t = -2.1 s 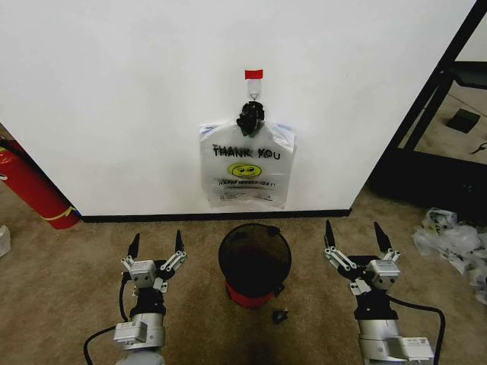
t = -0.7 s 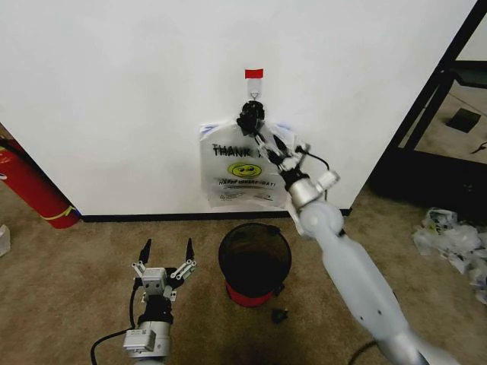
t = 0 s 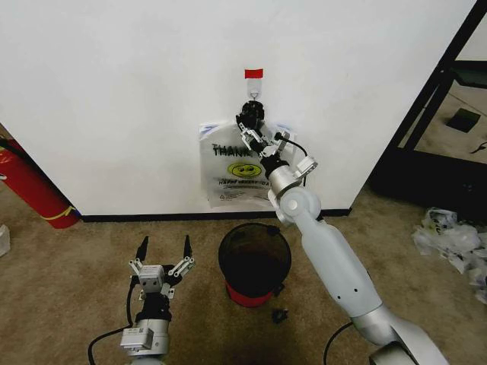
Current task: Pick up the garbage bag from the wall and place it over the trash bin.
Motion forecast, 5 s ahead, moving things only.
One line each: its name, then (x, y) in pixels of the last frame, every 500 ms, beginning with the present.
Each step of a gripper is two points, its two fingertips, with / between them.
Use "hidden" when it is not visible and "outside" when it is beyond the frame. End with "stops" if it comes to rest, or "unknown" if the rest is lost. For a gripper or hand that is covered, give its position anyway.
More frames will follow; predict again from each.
translucent plastic bag with blue handles: (247, 162) (247, 162) (249, 162) (257, 162) (267, 166) (265, 181) (263, 196) (259, 193) (266, 187) (275, 185) (276, 186)
robot's left gripper: (148, 239)/(186, 237) (150, 238)/(187, 237) (150, 236)/(187, 234) (153, 236)/(189, 234) (156, 233)/(192, 232) (154, 233)/(190, 231) (151, 232)/(188, 230) (152, 232)/(188, 230) (164, 221)/(200, 221) (227, 184)/(258, 192) (258, 175)/(283, 189)
robot's right gripper: (251, 124)/(240, 118) (255, 121)/(253, 120) (257, 125)/(257, 125) (268, 166)/(268, 166) (278, 204)/(278, 204) (273, 239)/(273, 239) (266, 272)/(266, 272) (265, 282)/(265, 282) (298, 213)/(298, 214) (300, 217)/(300, 217) (304, 219)/(304, 219)

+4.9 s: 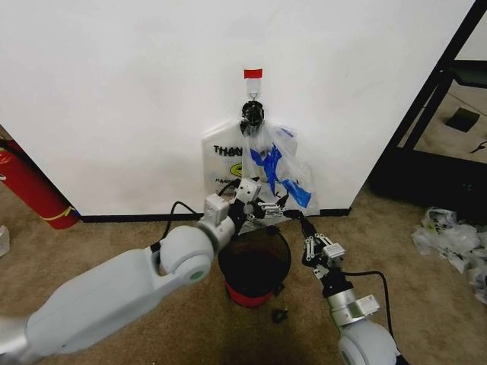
translucent plastic bag with blue handles: (275, 186) (276, 186) (278, 186) (268, 187) (259, 186) (261, 181) (261, 181) (260, 180) (260, 180) (253, 184) (246, 195)
robot's left gripper: (258, 178)/(284, 193) (262, 175)/(280, 186) (264, 179)/(268, 181) (262, 175)/(263, 175) (256, 180)/(256, 180) (263, 182)/(263, 182) (263, 181)/(263, 181) (263, 181)/(263, 181) (259, 180)/(259, 180) (232, 183)/(232, 183) (224, 210)/(224, 210)
robot's right gripper: (303, 218)/(303, 218) (303, 219)/(303, 219) (305, 218)/(304, 218) (311, 215)/(310, 216) (318, 195)/(302, 202) (321, 173)/(294, 188) (291, 178)/(272, 191) (274, 181)/(268, 185) (280, 183)/(279, 183) (294, 188)/(294, 188) (286, 216)/(286, 216)

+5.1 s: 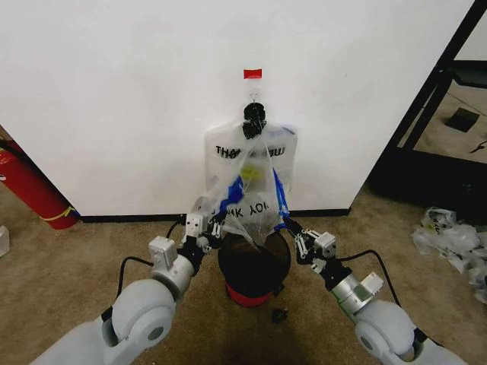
translucent plastic bag with blue handles: (245, 198) (246, 221) (256, 202) (269, 194) (259, 233) (257, 237) (254, 241) (253, 246) (259, 260) (257, 269) (257, 276)
robot's left gripper: (224, 212)/(224, 212) (221, 224)/(221, 224) (235, 177)/(235, 177) (242, 176)/(242, 176) (224, 192)/(224, 192) (218, 195)/(219, 195) (218, 229)/(218, 229) (217, 250)/(217, 250) (218, 269)/(218, 269) (217, 280)/(217, 280) (218, 293)/(218, 293)
robot's right gripper: (286, 218)/(286, 219) (282, 235)/(282, 235) (312, 172)/(312, 172) (328, 152)/(328, 152) (309, 175)/(309, 175) (299, 187)/(299, 187) (295, 219)/(295, 219) (310, 245)/(310, 245) (319, 269)/(319, 269) (313, 274)/(313, 274) (315, 279)/(315, 279)

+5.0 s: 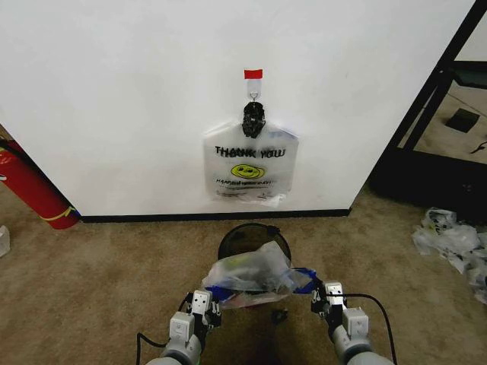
translucent plastic bag with blue handles: (257, 276) (258, 274) (258, 273) (256, 275) (256, 276) (257, 276) (256, 276) (257, 276) (258, 278) (262, 247) (252, 258)
black mesh trash bin with red base: (254, 265) (254, 265) (254, 265) (254, 265) (254, 265) (254, 265) (254, 265) (254, 265) (256, 265) (252, 240) (238, 251)
robot's left gripper: (218, 293)/(218, 293) (221, 291)/(221, 291) (219, 285)/(221, 285) (208, 296)/(229, 304) (201, 292)/(236, 308) (210, 246)/(242, 256) (225, 221)/(249, 230) (229, 232)/(243, 238) (236, 237)/(238, 237) (222, 227)/(222, 226) (202, 241)/(202, 241)
robot's right gripper: (315, 279)/(315, 279) (315, 271)/(315, 271) (319, 267)/(318, 267) (329, 275)/(312, 280) (338, 271)/(308, 287) (345, 257)/(316, 278) (372, 251)/(339, 267) (378, 242)/(344, 256) (370, 247)/(336, 260) (370, 248)/(337, 259) (363, 250)/(331, 261)

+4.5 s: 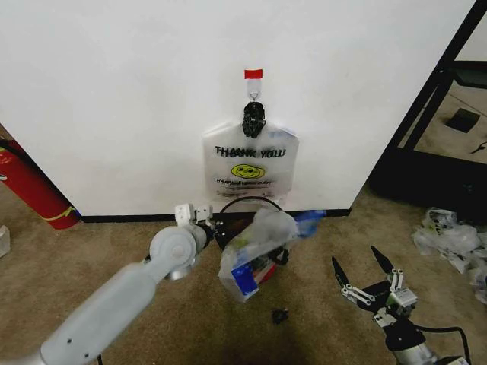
translucent plastic bag with blue handles: (262, 247) (252, 258) (244, 266) (247, 263) (250, 260) stops
black mesh trash bin with red base: (252, 240) (238, 251) (228, 259) (230, 258) stops
robot's left gripper: (222, 227)/(222, 226) (202, 241)/(202, 241) (199, 253)/(199, 253) (204, 257)/(206, 255) (191, 255)/(206, 245) (176, 246)/(204, 235) (203, 218)/(233, 226) (196, 215)/(227, 223) (197, 215)/(228, 223) (198, 217)/(229, 225) (200, 218)/(231, 226)
robot's right gripper: (370, 248)/(337, 259) (363, 250)/(331, 261) (357, 253)/(325, 264) (355, 255)/(323, 266) (352, 254)/(320, 265) (349, 254)/(316, 262) (341, 253)/(310, 257) (304, 240)/(278, 246) (289, 239)/(264, 246) (282, 243)/(256, 246) (275, 245)/(250, 247)

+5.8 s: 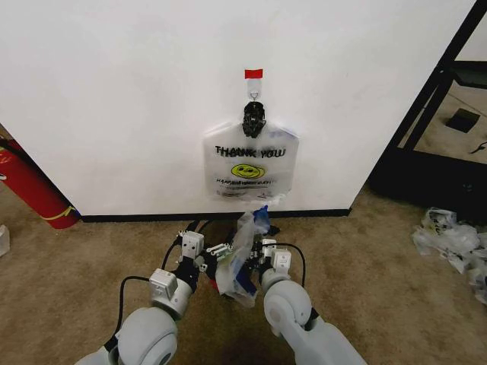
translucent plastic bag with blue handles: (242, 256) (253, 254) (269, 251) (273, 249) (274, 247) (274, 245) (273, 244) (275, 245) stops
black mesh trash bin with red base: (230, 255) (238, 255) (253, 248) (258, 246) (261, 246) (263, 247) (266, 248) (267, 249) (272, 249) stops
robot's left gripper: (201, 220)/(232, 229) (204, 219)/(235, 227) (242, 216)/(272, 225) (267, 226)/(286, 232) (267, 226)/(269, 226) (248, 216)/(248, 216) (241, 215)/(248, 217) (253, 192)/(275, 202) (249, 187)/(275, 199) (249, 199)/(265, 205) (253, 207)/(255, 208)
robot's right gripper: (259, 249)/(255, 248) (266, 246)/(266, 246) (286, 236)/(285, 236) (290, 237)/(290, 237) (292, 238)/(292, 238) (297, 239)/(296, 239) (299, 239)/(298, 239) (300, 240)/(300, 240) (305, 239)/(305, 239) stops

